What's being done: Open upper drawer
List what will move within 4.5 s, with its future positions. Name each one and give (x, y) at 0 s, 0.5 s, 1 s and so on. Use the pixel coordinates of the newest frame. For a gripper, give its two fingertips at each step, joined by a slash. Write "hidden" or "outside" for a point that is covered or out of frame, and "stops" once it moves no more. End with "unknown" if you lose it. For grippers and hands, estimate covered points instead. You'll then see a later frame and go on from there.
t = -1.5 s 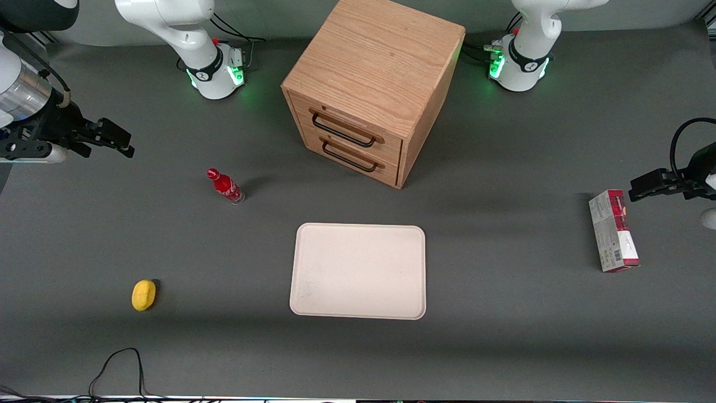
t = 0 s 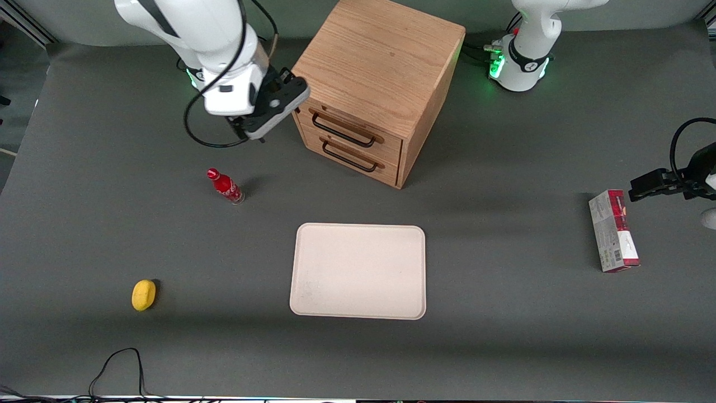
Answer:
upper wooden drawer with black handle: (366, 96) (366, 96) (366, 96) (365, 98) (356, 115) (334, 150) (328, 160) (324, 167) stops
left gripper: (307, 85)/(293, 74) (330, 107)/(312, 92) (351, 121)/(332, 110) (351, 132)/(339, 123) (339, 153)/(328, 145) (307, 197)/(296, 189) (284, 211)/(272, 201) (248, 233)/(240, 218) (163, 203)/(156, 189) (140, 176)/(134, 163)

